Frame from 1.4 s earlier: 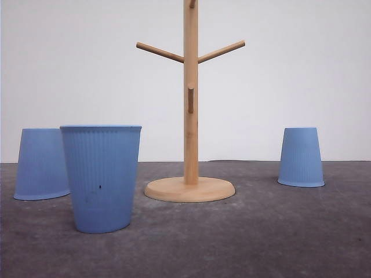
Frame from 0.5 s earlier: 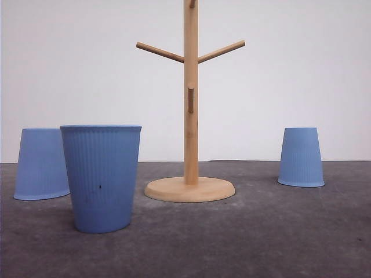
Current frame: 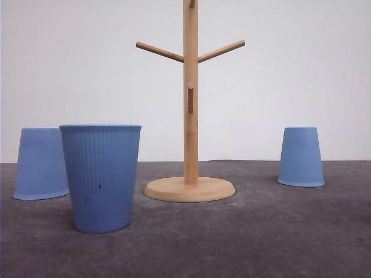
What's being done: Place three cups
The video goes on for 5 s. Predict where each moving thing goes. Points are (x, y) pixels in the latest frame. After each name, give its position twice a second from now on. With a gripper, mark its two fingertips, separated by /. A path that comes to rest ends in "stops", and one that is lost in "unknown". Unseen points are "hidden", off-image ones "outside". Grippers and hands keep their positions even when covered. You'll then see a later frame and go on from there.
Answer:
blue ribbed cup: (43, 164) (43, 164) (43, 164) (43, 164) (43, 164) (43, 164) (43, 164) (43, 163) (41, 147) (55, 109) (73, 66)
left gripper: outside outside outside (50, 122)/(0, 135) (70, 130)/(13, 142) (72, 142)/(16, 152) (65, 148)/(22, 156) (63, 147)/(22, 153) (61, 129)/(20, 136) (69, 88)/(35, 103) (80, 42)/(54, 69)

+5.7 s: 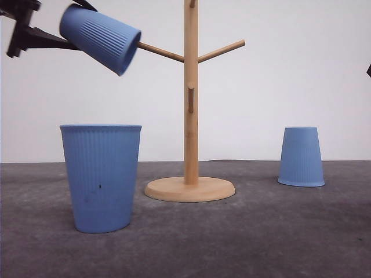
blue ribbed cup: (101, 39) (128, 47) (137, 56) (143, 63) stops
blue ribbed cup: (301, 158) (301, 158) (301, 158) (301, 158) (301, 158) (301, 158) (301, 158) (301, 158) (301, 158) (301, 149) (301, 108)
left gripper: (97, 11)/(82, 50) (125, 19)/(109, 57) (135, 28)/(118, 65) (143, 34)/(122, 76) (139, 33)/(111, 84) (121, 27)/(85, 80) (86, 12)/(53, 39) (58, 0)/(27, 7) (57, 0)/(26, 10) (56, 0)/(25, 13) (56, 0)/(25, 14)
right gripper: (367, 74)/(370, 89) (367, 74)/(370, 89) (366, 73)/(370, 89) (366, 73)/(370, 89) (366, 72)/(370, 88) (363, 73)/(370, 88) (351, 79)/(370, 93) (330, 89)/(363, 101) (283, 119)/(329, 125) (276, 151)/(319, 157) (278, 110)/(319, 120)

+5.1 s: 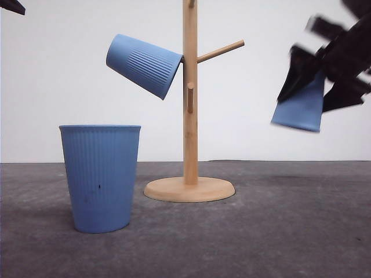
blue ribbed cup: (301, 100) (320, 57) (284, 40) (247, 55) (238, 63) stops
blue ribbed cup: (101, 176) (101, 176) (101, 176) (101, 176) (101, 176) (101, 176) (101, 176) (101, 176) (101, 176) (101, 176) (128, 137)
left gripper: (56, 0)/(25, 14) (56, 0)/(25, 14) (56, 0)/(25, 14) (55, 0)/(24, 15) (55, 0)/(23, 18) (54, 0)/(23, 19) (54, 0)/(23, 20) (69, 41)/(29, 62) (87, 91)/(37, 115) (106, 142)/(45, 167) (109, 141)/(100, 148)
right gripper: (278, 101)/(319, 112) (298, 44)/(329, 79) (265, 21)/(282, 65) (230, 37)/(247, 79) (221, 45)/(240, 87) (222, 41)/(243, 90) (239, 32)/(261, 85) (262, 43)/(288, 94) (286, 59)/(316, 107) (311, 75)/(344, 120) (270, 62)/(296, 122)

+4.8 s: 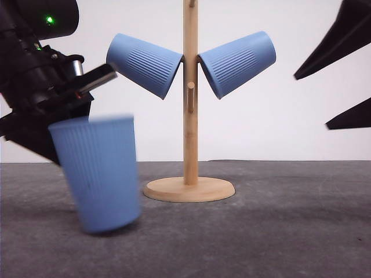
blue ribbed cup: (100, 172) (170, 85) (220, 55) (243, 56) (275, 55) (243, 38) (239, 122) (216, 69) (202, 83) (189, 94) (189, 101)
left gripper: (81, 162)/(70, 169) (152, 109)/(145, 117) (188, 86)/(183, 95) (191, 65)/(176, 102) (180, 20)/(146, 107) (107, 0)/(83, 61) (78, 0)/(57, 47) (75, 0)/(54, 50) stops
right gripper: (294, 78)/(326, 126) (232, 39)/(251, 118) (200, 46)/(255, 116) (219, 45)/(269, 114) (249, 25)/(275, 117) (200, 0)/(223, 94) (207, 94)/(226, 162) (193, 41)/(198, 98) (179, 56)/(185, 111) (168, 68)/(173, 118) (169, 72)/(174, 123)

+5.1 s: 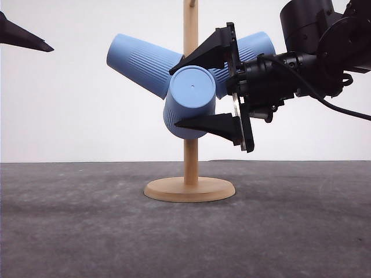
blue ribbed cup: (190, 102) (190, 105) (191, 109) stops
left gripper: (75, 0)/(54, 50) (75, 0)/(53, 50) (75, 0)/(53, 51) (74, 0)/(52, 51) (72, 10)/(45, 57) (68, 29)/(33, 69) (43, 39)/(12, 66) (19, 43)/(2, 67) (7, 38)/(0, 61) outside outside
right gripper: (169, 72)/(174, 125) (180, 61)/(188, 123) (192, 49)/(202, 121) (221, 33)/(233, 112) (296, 33)/(308, 98) (352, 63)/(360, 111) outside outside outside outside outside

